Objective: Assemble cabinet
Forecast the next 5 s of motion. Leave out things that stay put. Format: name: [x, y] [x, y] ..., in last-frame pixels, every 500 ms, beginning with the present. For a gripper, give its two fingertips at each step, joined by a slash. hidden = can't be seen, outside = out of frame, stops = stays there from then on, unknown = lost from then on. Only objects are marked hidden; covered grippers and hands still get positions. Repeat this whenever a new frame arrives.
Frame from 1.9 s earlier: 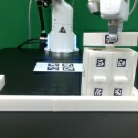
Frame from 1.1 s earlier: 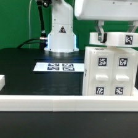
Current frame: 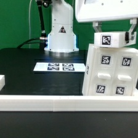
white cabinet top block: [115, 40] [115, 40] [115, 41] [114, 41] [113, 42] [113, 42] stops
white cabinet body with doors: [112, 72] [112, 73] [112, 74] [112, 74] [111, 75] [110, 75] stops
gripper: [104, 41]/[127, 40] [105, 41]/[120, 41] [109, 42]/[111, 43] [115, 40]/[109, 43] [119, 37]/[114, 39] [122, 30]/[118, 31] [119, 28]/outside [112, 29]/outside [107, 32]/outside [106, 36]/[136, 30] [107, 36]/[126, 33]

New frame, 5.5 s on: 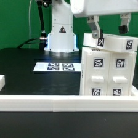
white cabinet top block: [111, 42] [111, 42] [113, 43] [114, 43] [114, 43] [113, 43] [112, 43] [112, 43] [114, 44] stops
white cabinet body with doors: [108, 74] [108, 74] [111, 75] [111, 75] [111, 75] [110, 75] [110, 75] [111, 75] stops
gripper: [100, 37]/[122, 34] [93, 40]/[119, 36] [95, 40]/[123, 36] [97, 40]/[126, 36] [101, 42]/[125, 38] [102, 41]/[123, 39] [101, 41]/[125, 39] [102, 41]/[123, 40] [106, 42]/[120, 40] [112, 41]/[115, 41] [118, 40]/[110, 42]

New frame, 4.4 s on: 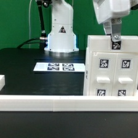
white cabinet top block: [114, 44] [114, 44] [112, 44] [111, 44] [111, 44] [111, 44] [111, 44] [111, 44] [111, 44] stops
white cabinet body with doors: [113, 75] [112, 75] [110, 75] [109, 75] [109, 75] [109, 75] [109, 75] [109, 75] [108, 75] [108, 75] [107, 75]
gripper: [111, 41]/[116, 41] [117, 41]/[110, 42] [121, 40]/[112, 41] [124, 34]/[113, 34] [123, 32]/[116, 31] [112, 35]/[132, 30] [106, 35]/[137, 28] [103, 34]/outside [104, 36]/[133, 35] [96, 42]/[124, 41] [100, 43]/[120, 42]

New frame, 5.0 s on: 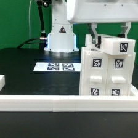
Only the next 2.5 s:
white cabinet top block: [110, 44] [109, 44] [108, 44] [110, 44] [112, 44] [113, 44]
white cabinet body with doors: [107, 75] [108, 74] [108, 74] [109, 74] [111, 74] [111, 75]
gripper: [100, 43]/[120, 42] [98, 43]/[121, 42] [97, 43]/[121, 42] [100, 44]/[119, 42] [104, 44]/[116, 43] [110, 43]/[112, 43]

